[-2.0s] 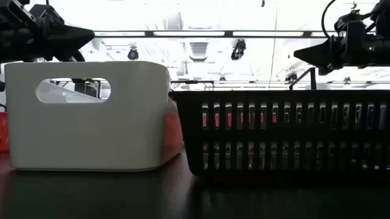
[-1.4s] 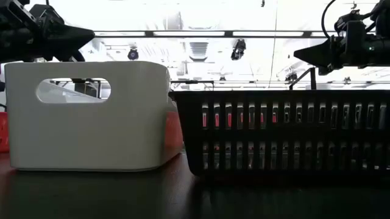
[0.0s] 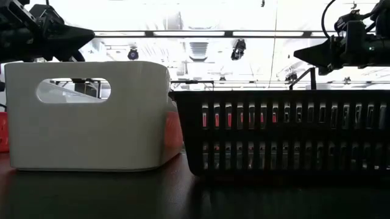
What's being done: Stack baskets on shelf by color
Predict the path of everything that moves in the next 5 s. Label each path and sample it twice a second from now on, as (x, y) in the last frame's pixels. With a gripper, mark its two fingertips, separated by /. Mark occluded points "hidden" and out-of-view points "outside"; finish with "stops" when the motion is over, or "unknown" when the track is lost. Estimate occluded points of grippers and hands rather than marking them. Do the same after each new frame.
left gripper: (94, 33)/(91, 35) (94, 33)/(91, 35) (94, 33)/(91, 35) (94, 33)/(91, 35) (91, 26)/(88, 27) (84, 7)/(80, 8) (85, 0)/(82, 0) outside outside outside outside
right gripper: (294, 52)/(295, 56) (294, 52)/(295, 56) (294, 52)/(295, 56) (294, 51)/(295, 55) (296, 43)/(297, 46) (301, 24)/(302, 27) (308, 8)/(308, 11) outside outside outside outside

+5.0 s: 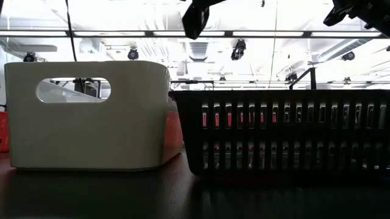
red slotted basket: (230, 132) (230, 132) (230, 132) (230, 132) (229, 132) (226, 132) (224, 133) (222, 133) (221, 132) (220, 132) (219, 119)
white plastic bin with handles: (93, 116) (93, 116) (93, 116) (93, 116) (93, 116) (93, 116) (93, 116) (91, 116) (88, 116) (86, 116) (85, 116)
left gripper: outside (258, 30)/(253, 33) (236, 74)/(232, 77) (208, 106)/(205, 107) (204, 107)/(201, 107) (217, 87)/(214, 88) (231, 67)/(226, 70) (234, 72)/(229, 74) (230, 94)/(225, 94) (226, 116)/(222, 115) (223, 111)/(220, 110)

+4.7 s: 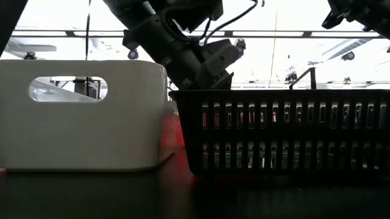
red slotted basket: (219, 132) (218, 110) (218, 88) (210, 85) (197, 101) (189, 111) (186, 114) stops
left gripper: (224, 125)/(221, 123) (223, 102)/(219, 101) (221, 79)/(218, 79) (214, 76)/(211, 77) (205, 93)/(202, 94) (200, 103)/(197, 104) (208, 91)/(205, 92) (212, 83)/(209, 84) (195, 109)/(189, 110) (187, 112)/(181, 112) (181, 109)/(177, 110)

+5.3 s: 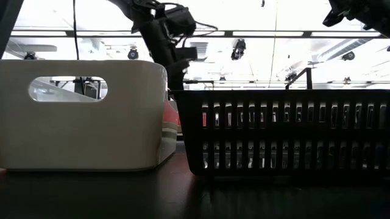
left gripper: (180, 105)/(177, 105) (193, 89)/(190, 91) (177, 107)/(173, 107) (203, 90)/(200, 91) (235, 81)/(230, 82) (228, 110)/(216, 109) (218, 120)/(205, 118) (233, 103)/(214, 105) (220, 76)/(208, 77) (197, 23)/(194, 25) (167, 16)/(165, 20)
right gripper: outside outside outside outside outside outside outside outside outside (264, 13)/(265, 16) (225, 43)/(227, 45)

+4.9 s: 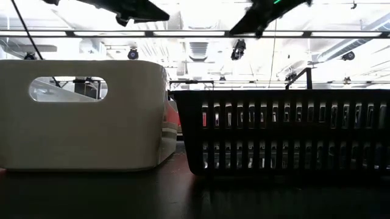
left gripper: (169, 16)/(168, 19) (156, 16)/(154, 20) (154, 13)/(152, 17) (154, 10)/(152, 15) (154, 12)/(152, 16) (154, 13)/(152, 17) (154, 12)/(153, 16) (155, 10)/(154, 15) stops
right gripper: (229, 32)/(231, 35) (210, 86)/(213, 87) (218, 116)/(221, 116) (205, 111)/(208, 112) (204, 89)/(207, 91) (203, 67)/(206, 69) (193, 49)/(196, 52) (176, 34)/(180, 39) (131, 36)/(136, 42) (86, 38)/(93, 44) (34, 55)/(55, 71)

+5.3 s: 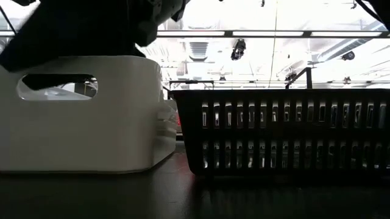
white plastic bin with handles: (79, 114) (64, 112) (82, 114) (82, 114) (82, 114) (87, 111) (105, 72) (180, 21) (216, 30) (242, 65) (257, 96)
left gripper: (155, 6)/(154, 10) (155, 0)/(154, 3) stops
right gripper: (3, 66)/(32, 86) (13, 58)/(32, 69) outside outside (74, 98)/(97, 101) (80, 94)/(90, 96) (102, 15)/(111, 18) outside outside (237, 50)/(239, 50) (251, 85)/(253, 85)

